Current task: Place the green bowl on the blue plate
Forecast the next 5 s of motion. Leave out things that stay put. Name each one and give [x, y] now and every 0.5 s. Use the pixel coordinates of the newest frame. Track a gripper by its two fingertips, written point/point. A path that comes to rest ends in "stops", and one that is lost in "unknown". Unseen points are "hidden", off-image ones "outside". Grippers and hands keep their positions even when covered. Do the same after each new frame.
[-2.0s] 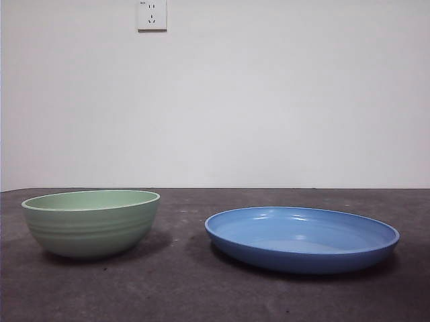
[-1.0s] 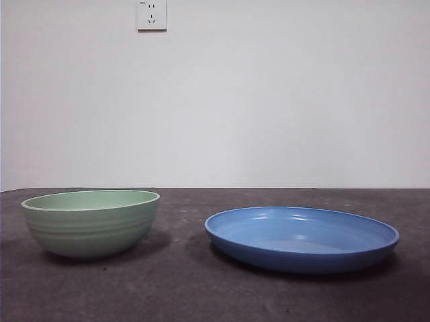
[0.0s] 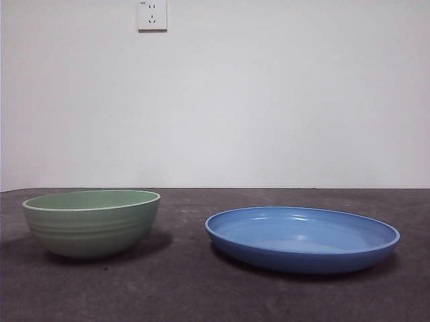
green bowl: [91, 223] [91, 223] [91, 223] [91, 223] [91, 223] [91, 221] [98, 205] [125, 163] [231, 155] [293, 201] [301, 209]
left gripper: outside [66, 11]/[104, 0] [43, 43]/[88, 0] [27, 107]/[88, 54] [15, 208]/[89, 164] [26, 227]/[84, 197] [37, 207]/[59, 202] [72, 166]/[85, 160] [185, 161]/[193, 154] [237, 203]/[246, 197] [243, 206]/[254, 202]
right gripper: outside outside [363, 0]/[405, 31] [363, 0]/[405, 31] [363, 0]/[405, 31] [363, 0]/[405, 31] [364, 0]/[406, 30] [370, 0]/[412, 26] outside outside outside

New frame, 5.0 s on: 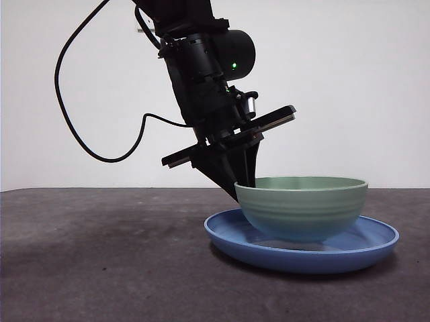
green bowl: [302, 209] [297, 220] [297, 220] [297, 220] [297, 220] [297, 220] [297, 220] [297, 220] [295, 202] [256, 165] [186, 199]
blue plate: [302, 240] [302, 240] [302, 240] [302, 240] [302, 240] [302, 240] [302, 240] [302, 240] [300, 223] [260, 185] [188, 224]
left gripper: [243, 206]/[254, 202] [216, 144]/[282, 117] [143, 11]/[205, 0] outside outside outside outside outside outside outside outside
right gripper: outside outside outside outside outside [384, 109]/[428, 142] [370, 186]/[419, 211] [364, 228]/[401, 240] [360, 216]/[380, 217] [322, 178]/[335, 177] [263, 212]/[277, 209]

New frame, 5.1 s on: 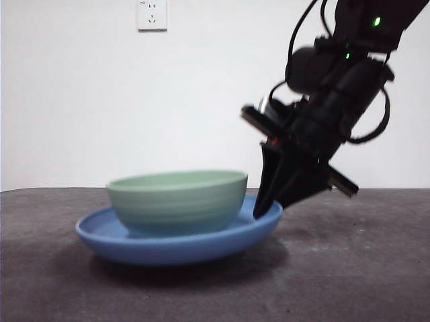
green bowl: [177, 205] [180, 225] stops
blue plate: [179, 231] [180, 249] stops
right gripper: [256, 217]/[270, 214] [246, 220]/[279, 238] [305, 113]/[360, 148] [347, 9]/[416, 62] outside outside outside outside outside outside outside

